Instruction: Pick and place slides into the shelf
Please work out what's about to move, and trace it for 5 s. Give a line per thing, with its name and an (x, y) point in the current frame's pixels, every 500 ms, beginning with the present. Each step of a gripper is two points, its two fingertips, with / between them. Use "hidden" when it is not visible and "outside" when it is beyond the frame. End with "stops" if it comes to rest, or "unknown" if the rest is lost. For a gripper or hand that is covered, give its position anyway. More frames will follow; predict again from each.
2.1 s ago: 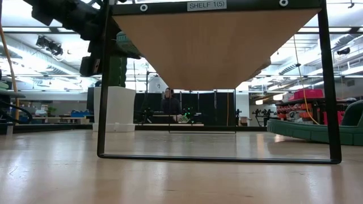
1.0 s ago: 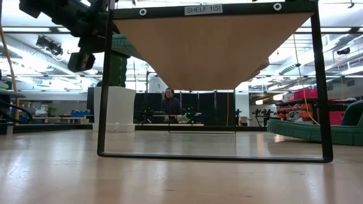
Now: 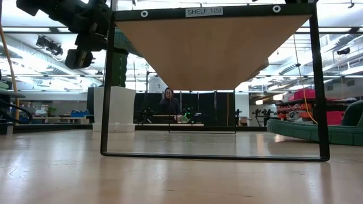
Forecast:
robot's left gripper: (127, 52)/(131, 43) (125, 55)/(131, 42) (115, 70)/(127, 49) (113, 71)/(127, 47) (98, 67)/(112, 45) (91, 57)/(103, 35) (92, 56)/(103, 35) (92, 56)/(103, 34) (96, 51)/(106, 28) stops
robot's right gripper: outside outside outside outside outside outside/(274, 7) (318, 20)/(326, 28) (359, 26)/outside (360, 27)/outside outside outside

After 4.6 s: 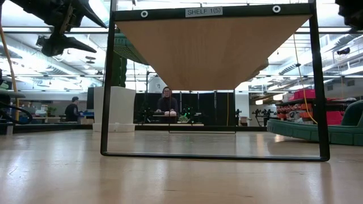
green slide sandal: (329, 127) (329, 127) (329, 127) (329, 127) (329, 127) (329, 127) (329, 127) (329, 128) (331, 129) (334, 130) (336, 130)
robot's right gripper: outside outside outside (347, 79)/outside (340, 90)/outside (345, 114)/outside (359, 119)/outside (349, 104)/(355, 105) (340, 104)/(358, 106) (353, 120)/outside outside

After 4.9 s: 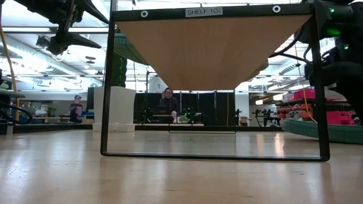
green slide sandal: (336, 130) (336, 130) (336, 130) (336, 130) (334, 130) (328, 127) (329, 126) (334, 101) (317, 59) (303, 31) hidden
robot's left gripper: (101, 46)/(109, 24) (101, 46)/(109, 24) (101, 47)/(109, 24) (101, 47)/(110, 25) (101, 46)/(110, 24) (104, 42)/(112, 19) (104, 41)/(112, 20) stops
robot's right gripper: outside outside outside outside outside outside outside outside (341, 59)/(343, 59) outside/(276, 0) outside

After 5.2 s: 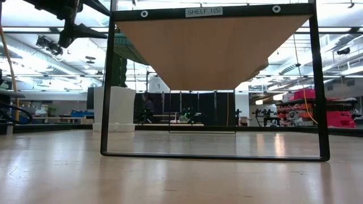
robot's left gripper: (107, 37)/(113, 17) (112, 25)/(115, 2) outside outside outside outside outside outside stops

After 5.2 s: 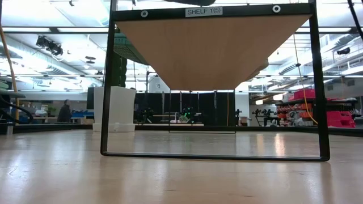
green slide sandal: (192, 1) hidden hidden hidden (232, 2) (230, 3) (223, 4) (212, 5) (200, 6) (190, 7) (190, 8)
robot's left gripper: outside outside outside outside outside outside outside outside outside outside (99, 4)/outside

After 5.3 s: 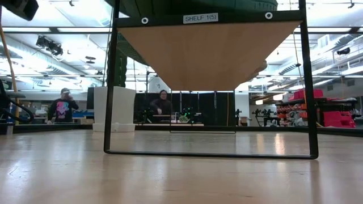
green slide sandal: (190, 9) (181, 10) (174, 10) (172, 11) (176, 14) (177, 17) stops
wooden shelf with black metal frame: (208, 76) (208, 76) (208, 76) (210, 77) (215, 77) stops
robot's left gripper: outside outside (88, 3)/outside (98, 17)/(101, 12) (98, 5)/outside (89, 23)/(100, 2) (87, 26)/(100, 2) (95, 1)/outside outside outside outside

